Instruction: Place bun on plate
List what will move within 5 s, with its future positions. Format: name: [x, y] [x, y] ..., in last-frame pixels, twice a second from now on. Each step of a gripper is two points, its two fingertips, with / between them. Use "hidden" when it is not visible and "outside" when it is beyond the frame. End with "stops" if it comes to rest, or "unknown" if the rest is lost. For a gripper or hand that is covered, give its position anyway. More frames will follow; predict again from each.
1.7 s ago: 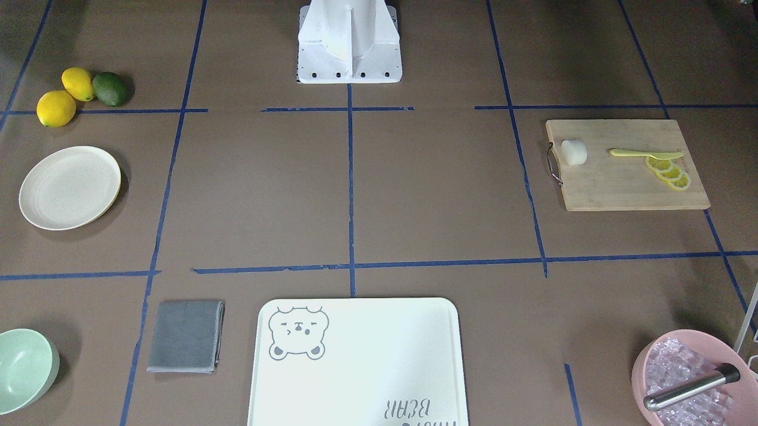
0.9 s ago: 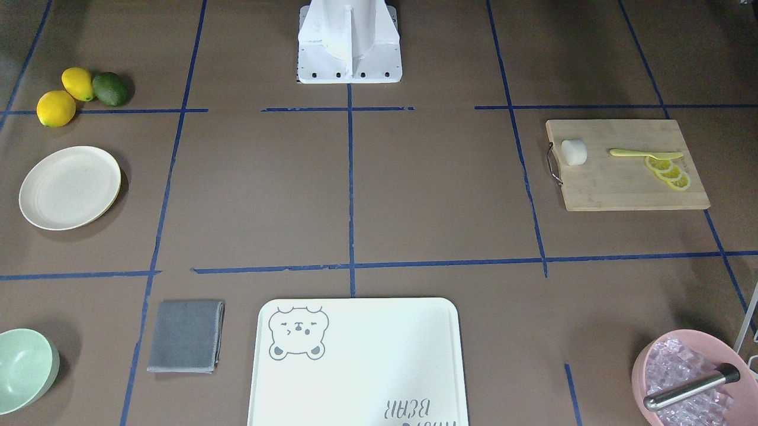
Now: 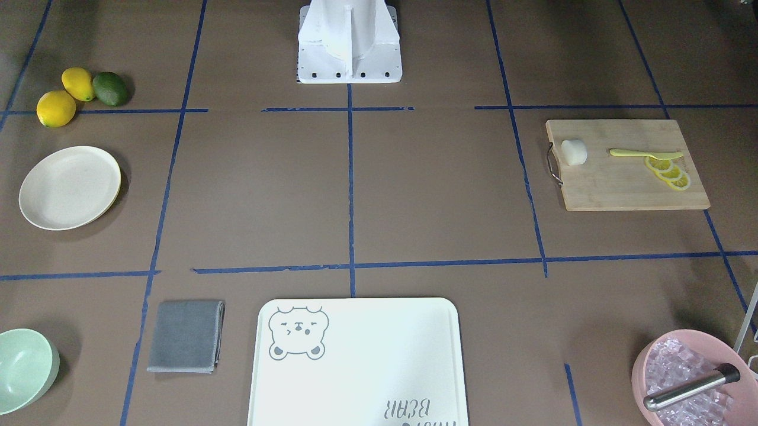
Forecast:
white round plate: [70, 187] [70, 187] [70, 187] [70, 187] [70, 187] [70, 185] [69, 182] [149, 190] [255, 201] [341, 209] [351, 205]
robot's right gripper: outside outside [25, 187]/outside [39, 188]/[2, 190] [46, 187]/[13, 190] [42, 188]/[27, 189] [31, 185]/[29, 185] [47, 200]/[45, 200] [202, 219]/[200, 219] [307, 204]/[305, 204] [323, 194]/[321, 194]

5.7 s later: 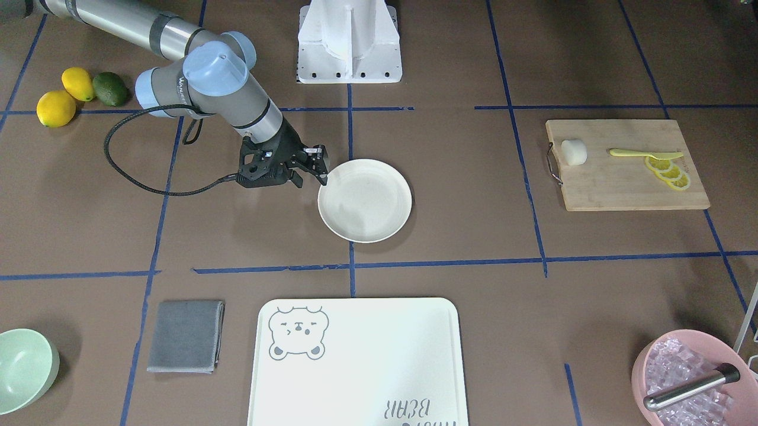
small white bun: [573, 151] [573, 151] [573, 151] [573, 151] [573, 151] [573, 151] [575, 151] [576, 151] [569, 151] [547, 151] [489, 154]
robot's left gripper: outside outside [707, 146]/[669, 146] [635, 144]/[598, 148] [599, 142]/[564, 147] [588, 140]/[554, 146] [588, 142]/[556, 147] [583, 145]/[562, 149] [576, 145]/[569, 146] [562, 140]/[555, 141] [490, 145]/[482, 146]
robot's right gripper: [325, 183]/[303, 186] [283, 180]/[243, 181] [219, 186]/[173, 190] [152, 188]/[102, 196] [94, 188]/[42, 198] [56, 186]/[2, 196] [11, 177]/outside outside outside outside outside

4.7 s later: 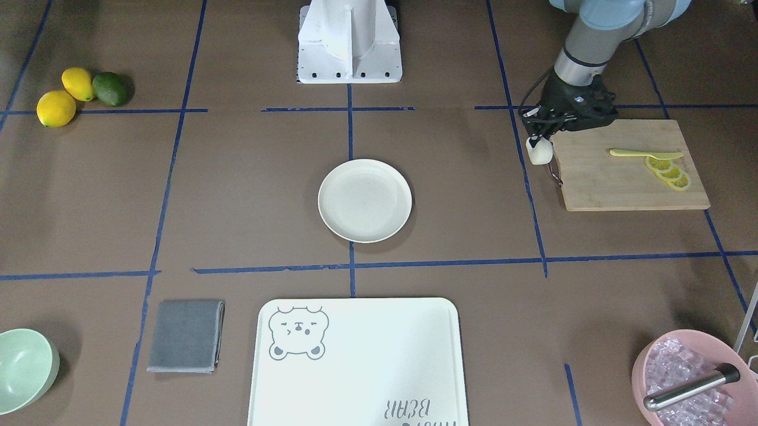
small white bun: [539, 150] [462, 156] [399, 165] [372, 183] [362, 192] stops
robot's left gripper: [540, 144]/[533, 145] [461, 146]/[453, 148] [392, 156]/[384, 158] [364, 179]/[356, 180] [364, 184]/[355, 186] [375, 183]/[350, 187] [389, 180]/[348, 186] [468, 176]/[423, 179] [604, 180]/[553, 176] outside/[706, 155] outside

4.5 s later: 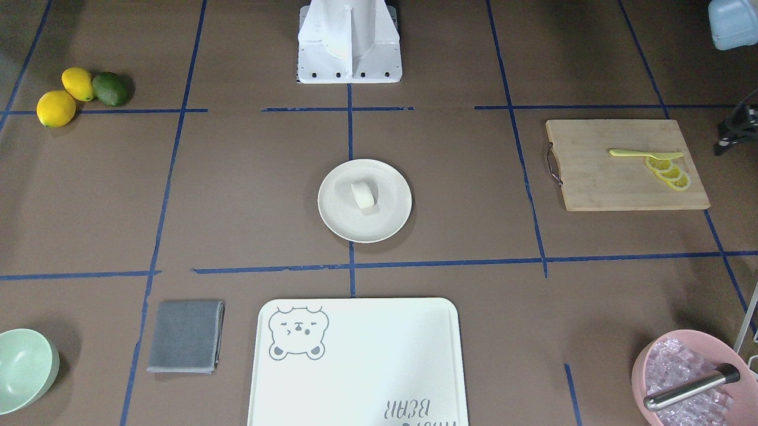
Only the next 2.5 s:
robot's left gripper: outside/[716, 153] outside stops

